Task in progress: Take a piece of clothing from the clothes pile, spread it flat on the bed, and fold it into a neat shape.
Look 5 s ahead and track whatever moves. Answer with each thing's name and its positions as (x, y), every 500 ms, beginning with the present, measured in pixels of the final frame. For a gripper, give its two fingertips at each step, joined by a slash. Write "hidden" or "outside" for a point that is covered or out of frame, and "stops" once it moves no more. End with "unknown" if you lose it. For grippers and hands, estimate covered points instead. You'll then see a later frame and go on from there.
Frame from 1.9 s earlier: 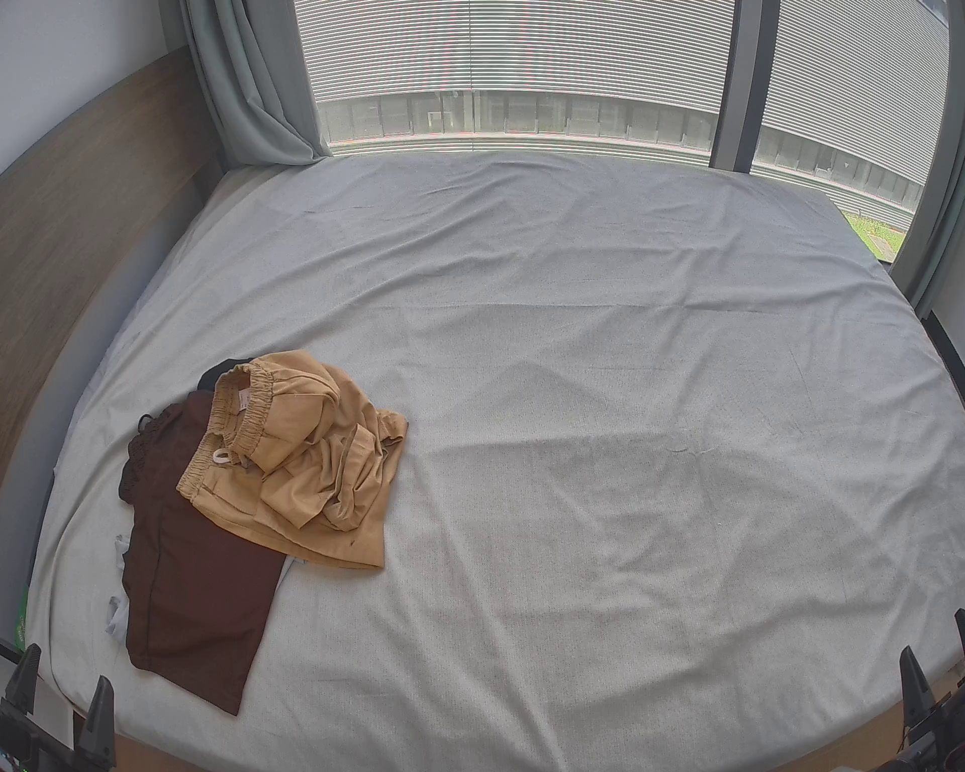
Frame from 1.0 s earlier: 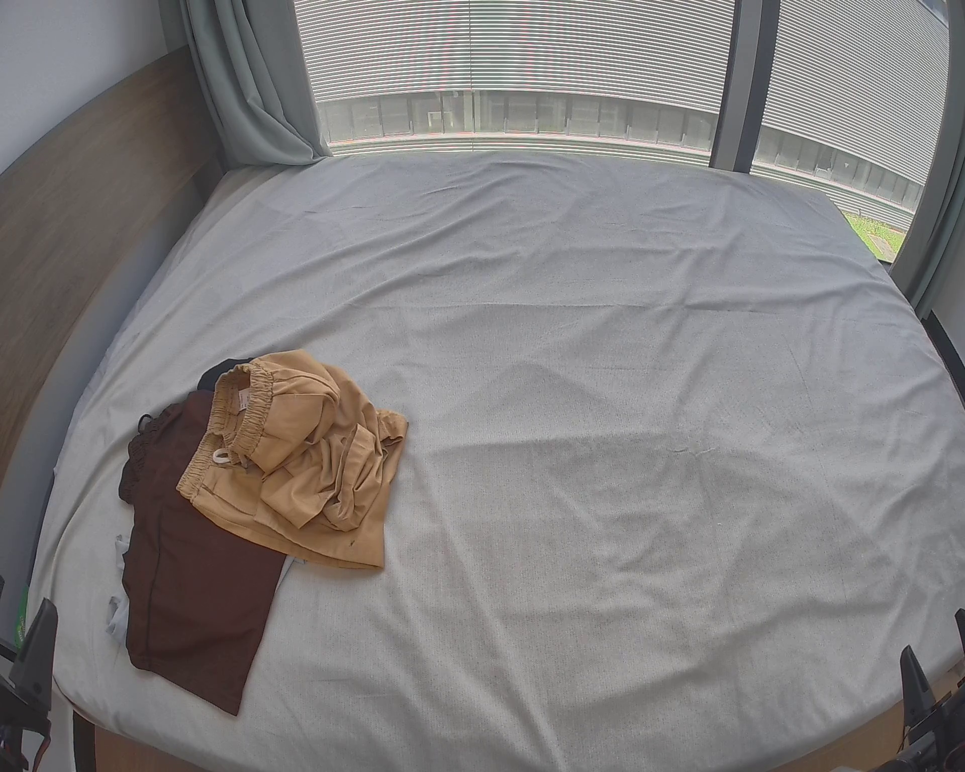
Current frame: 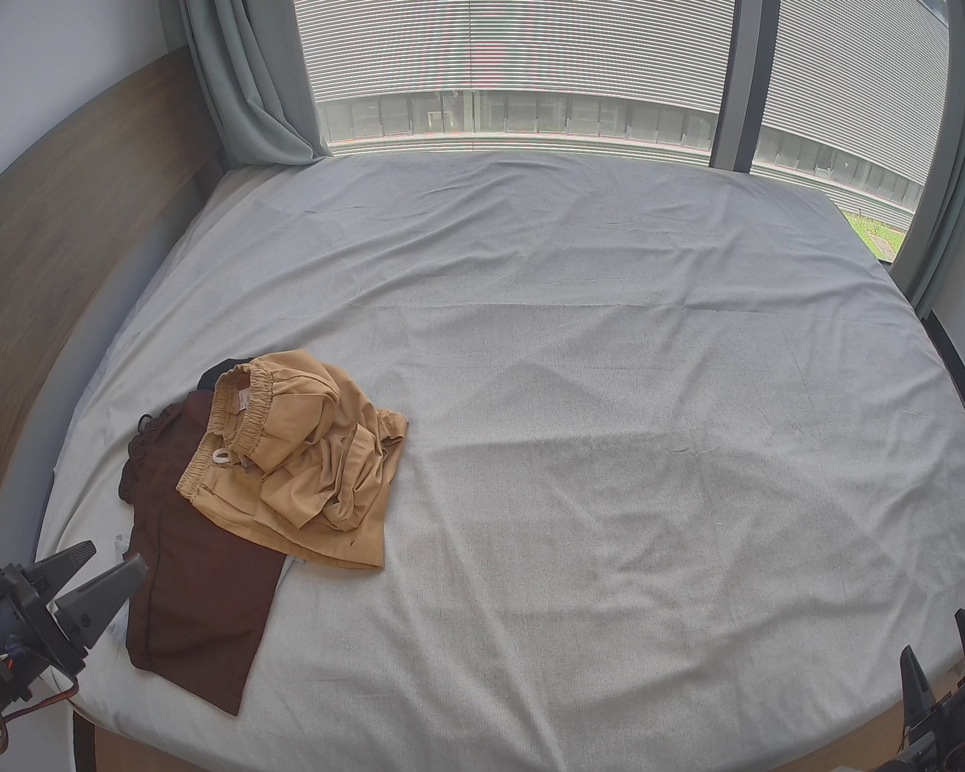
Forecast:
robot's left gripper: (92, 547)/(138, 563) (110, 500)/(156, 505) (137, 467)/(183, 454) (160, 431)/(207, 411) (189, 415)/(236, 395) (223, 401)/(270, 382) (241, 400)/(287, 382) (263, 401)/(309, 380) (276, 399)/(309, 382) (292, 400)/(294, 399) (272, 392)/(274, 389)

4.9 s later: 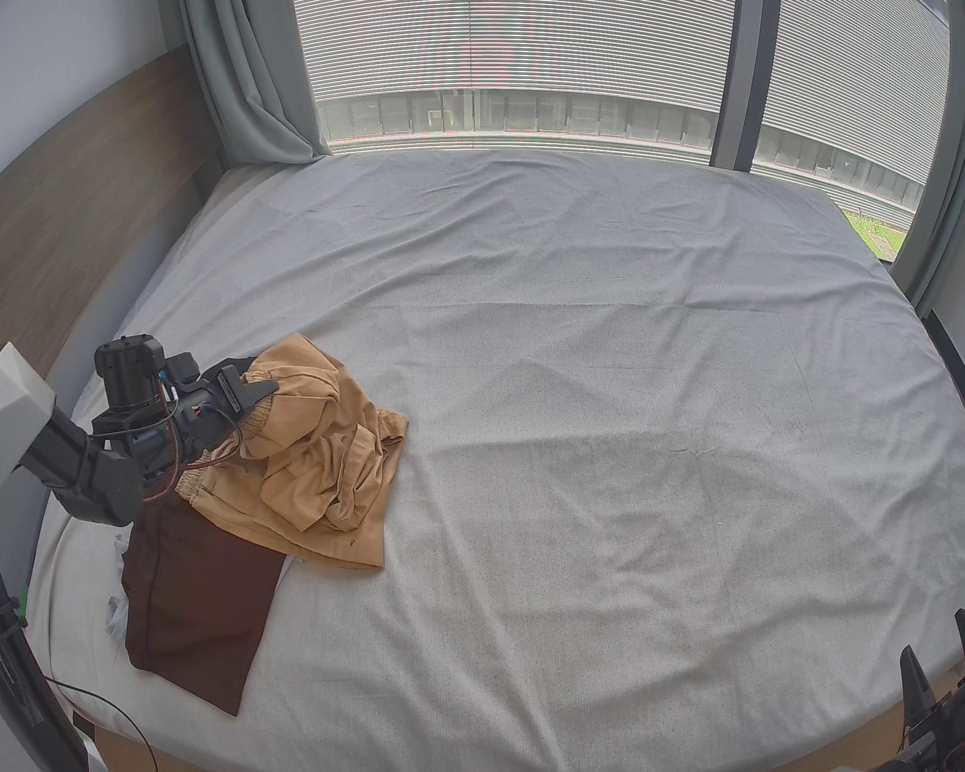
tan drawstring shorts: (303, 457) (304, 456) (306, 454) (309, 453) (318, 451) (342, 447) (383, 448) (431, 456) (496, 479) (549, 505) (642, 520)
robot's left gripper: (275, 390)/(277, 388) (270, 390)/(272, 388) (274, 388)/(276, 387) (272, 357)/(274, 355) (293, 345)/(294, 341) (311, 317)/(311, 313) (363, 300)/(363, 295) (432, 307)/(432, 302) (541, 345)/(543, 340) (665, 409)/(668, 406) (788, 395)/(792, 392)

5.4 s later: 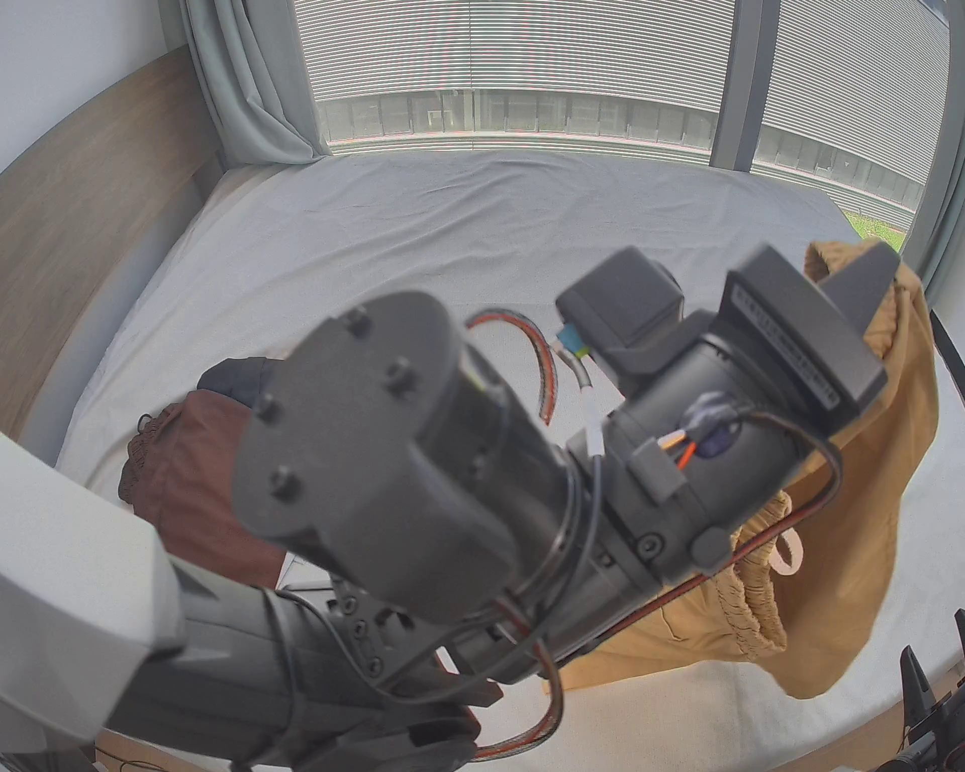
tan drawstring shorts: (766, 520) (679, 530) (588, 556) (577, 559) (567, 562) (553, 567) (546, 574) stops
robot's left gripper: (886, 253)/(890, 247) (653, 330)/(656, 326) (558, 404)/(561, 401) (501, 405)/(503, 402) (433, 458)/(436, 456) (367, 475)/(370, 474) (349, 486)/(352, 485) stops
robot's right gripper: (908, 647)/(958, 611) (908, 647)/(958, 611) (908, 647)/(958, 611) (908, 647)/(958, 611) (908, 647)/(958, 611) (908, 647)/(958, 611) (908, 647)/(958, 611) (907, 648)/(958, 611) (955, 603)/outside (917, 596)/(960, 556) (843, 654)/(886, 599)

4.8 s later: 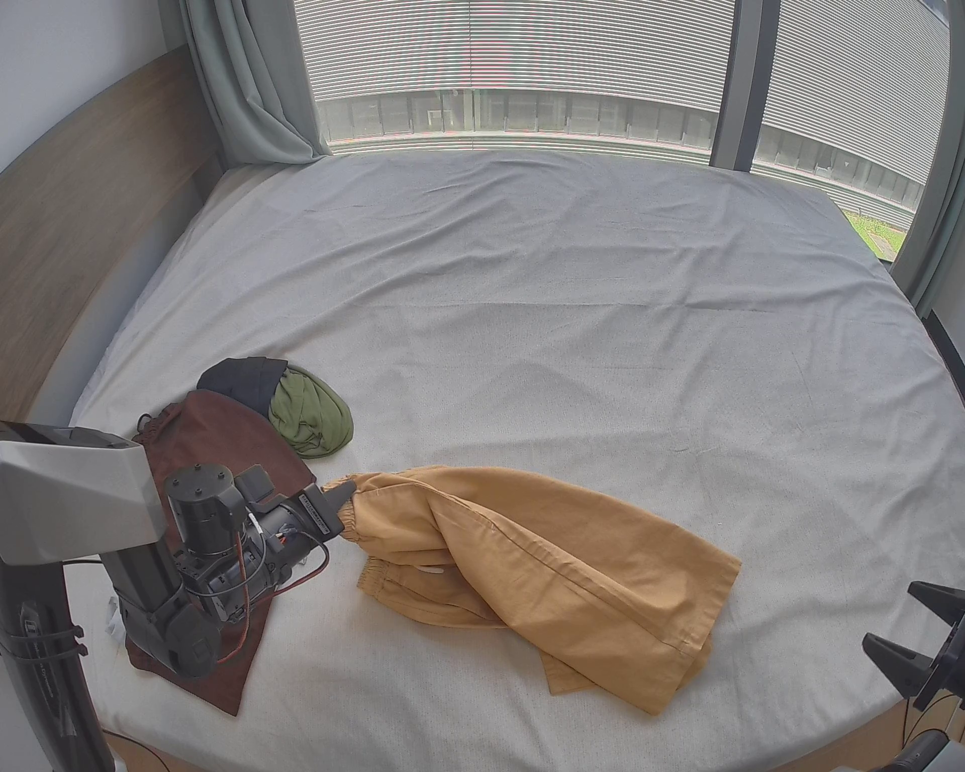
robot's right gripper: (867, 634)/(911, 584) (812, 682)/(852, 624) (776, 632)/(809, 588) (740, 631)/(773, 608) (712, 639)/(747, 620) (691, 657)/(728, 642) (669, 654)/(705, 646) (650, 652)/(685, 646) (656, 661)/(660, 660) (694, 599)/(695, 599) (740, 512)/(741, 512)

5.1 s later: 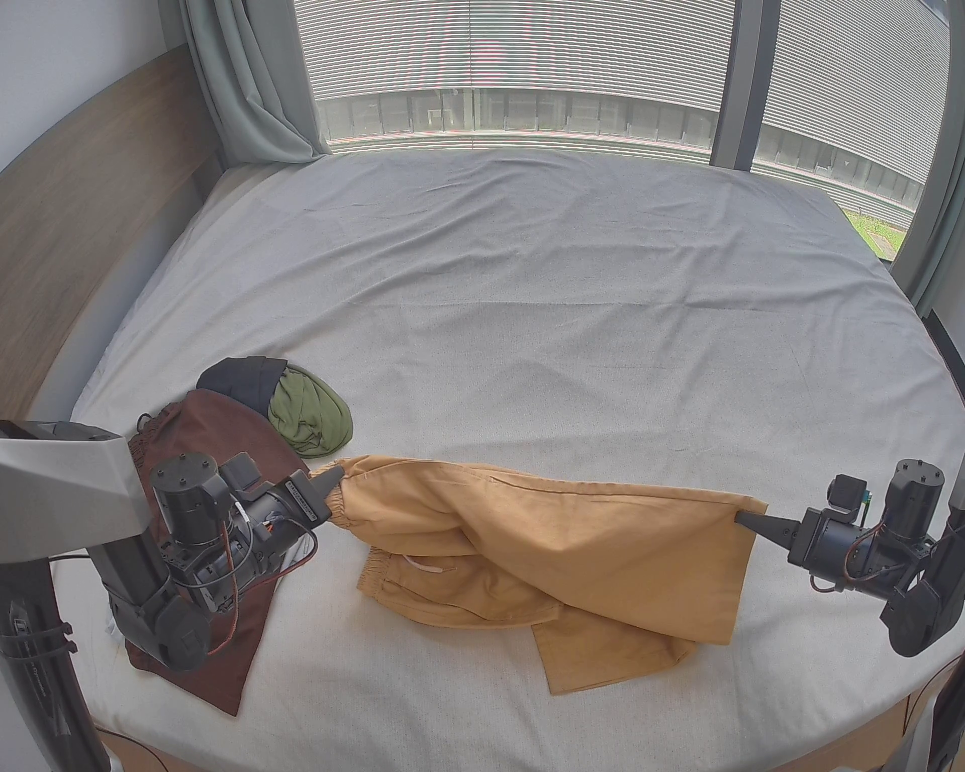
tan drawstring shorts: (555, 559) (537, 567) (537, 565) (537, 565) (537, 565) (536, 562) (533, 550) (527, 536) (520, 527) (515, 519) (511, 507)
robot's left gripper: (337, 474)/(340, 472) (337, 473)/(339, 471) (337, 470)/(339, 469) (337, 471)/(340, 469) (337, 470)/(339, 468) (337, 466)/(340, 465) (334, 435)/(336, 434) (318, 414)/(321, 412) (286, 396)/(288, 395) (271, 403)/(273, 403) (262, 397)/(264, 396)
robot's right gripper: (738, 514)/(739, 514) (700, 567)/(701, 568) (663, 575)/(689, 582) (650, 555)/(674, 562) (649, 543)/(674, 551) (662, 540)/(663, 540) (671, 499)/(672, 499) (683, 471)/(684, 471) (694, 452)/(694, 452) (701, 440)/(701, 441) (712, 420)/(712, 420)

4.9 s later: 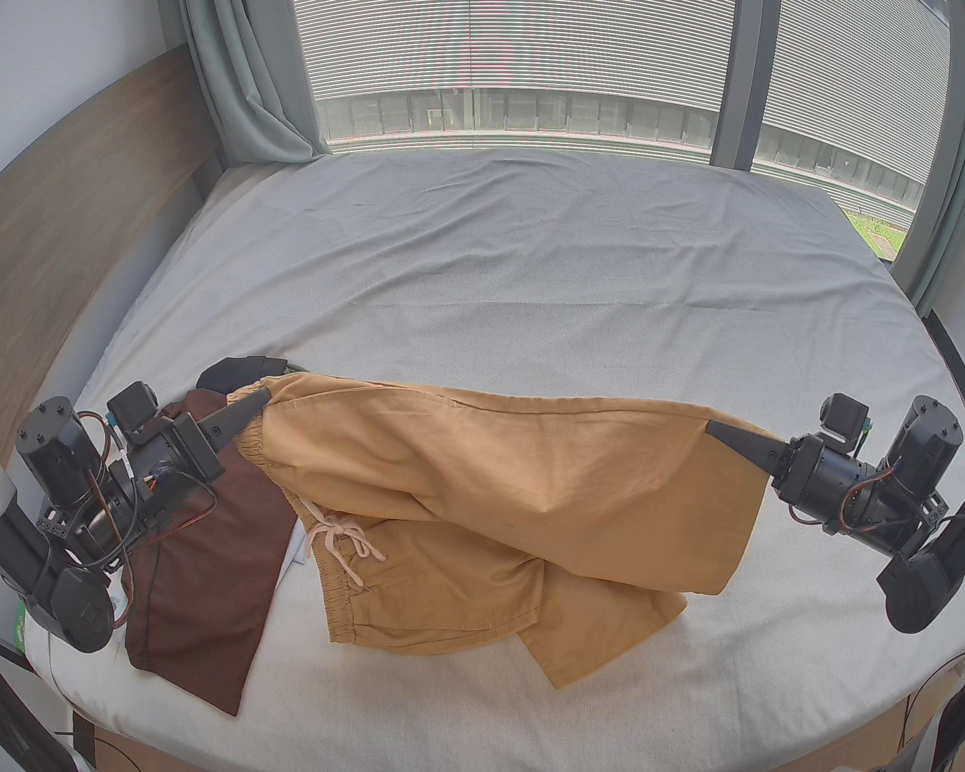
tan drawstring shorts: (511, 508) (513, 501) (512, 496) (511, 495) (511, 493) (510, 491) (507, 486) (505, 484) stops
robot's left gripper: (264, 396)/(266, 396) (259, 397)/(261, 396) (254, 394)/(255, 393) (253, 393)/(255, 392) (258, 395)/(260, 394) (271, 396)/(273, 395) (280, 386)/(282, 385) (296, 376)/(298, 375) (305, 362)/(308, 361) (313, 362)/(315, 360) (316, 362)/(318, 361)
robot's right gripper: (710, 423)/(710, 424) (726, 404)/(727, 404) (739, 392)/(739, 393) (742, 390)/(743, 390) (739, 392)/(740, 392) (730, 370)/(731, 370) (713, 358)/(713, 359) (696, 353)/(697, 353) (680, 335)/(681, 336) (665, 329)/(665, 330) (657, 337)/(658, 337)

